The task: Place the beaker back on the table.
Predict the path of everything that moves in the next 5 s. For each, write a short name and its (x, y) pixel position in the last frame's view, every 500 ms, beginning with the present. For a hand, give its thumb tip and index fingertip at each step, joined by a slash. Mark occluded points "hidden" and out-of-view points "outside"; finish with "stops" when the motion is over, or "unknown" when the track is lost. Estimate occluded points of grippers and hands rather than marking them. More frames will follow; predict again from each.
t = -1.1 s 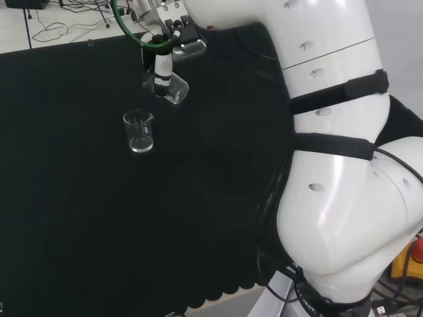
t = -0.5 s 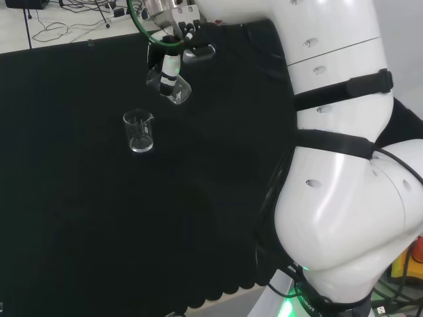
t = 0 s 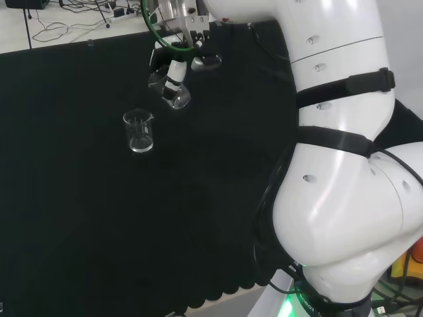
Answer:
clear glass beaker: (169, 89) (169, 94) (172, 98) (173, 102) (173, 104) (173, 106) (174, 108) stops
five-fingered robot hand: (168, 97)/(154, 75) (167, 101)/(155, 81) (170, 107)/(160, 87) (171, 110)/(162, 90) (171, 112)/(163, 92) (171, 114)/(163, 94) (171, 116)/(163, 96) (173, 120)/(165, 99) (174, 122)/(166, 100) (176, 123)/(167, 101) (176, 118)/(165, 96)

